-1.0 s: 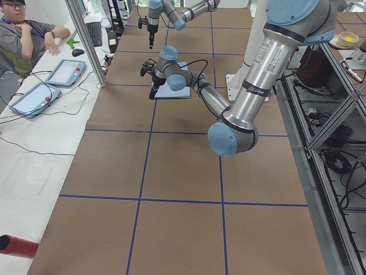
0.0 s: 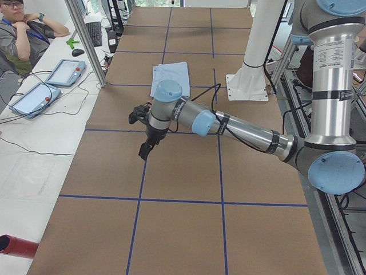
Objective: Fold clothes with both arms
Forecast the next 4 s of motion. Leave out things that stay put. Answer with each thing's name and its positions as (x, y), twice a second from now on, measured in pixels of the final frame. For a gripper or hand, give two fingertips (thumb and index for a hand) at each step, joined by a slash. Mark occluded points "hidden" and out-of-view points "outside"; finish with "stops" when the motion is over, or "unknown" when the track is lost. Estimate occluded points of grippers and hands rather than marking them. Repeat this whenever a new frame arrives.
hand on the right: (25, 19)/(22, 17) (26, 18)/(24, 15) (28, 18)/(25, 15) (30, 18)/(27, 14) stops
robot's left gripper: (144, 157)/(156, 143) (155, 191)/(163, 172) (167, 201)/(173, 181) (170, 200)/(176, 180) (167, 197)/(174, 177) stops
robot's right gripper: (173, 6)/(171, 2) (186, 8)/(186, 4) stops

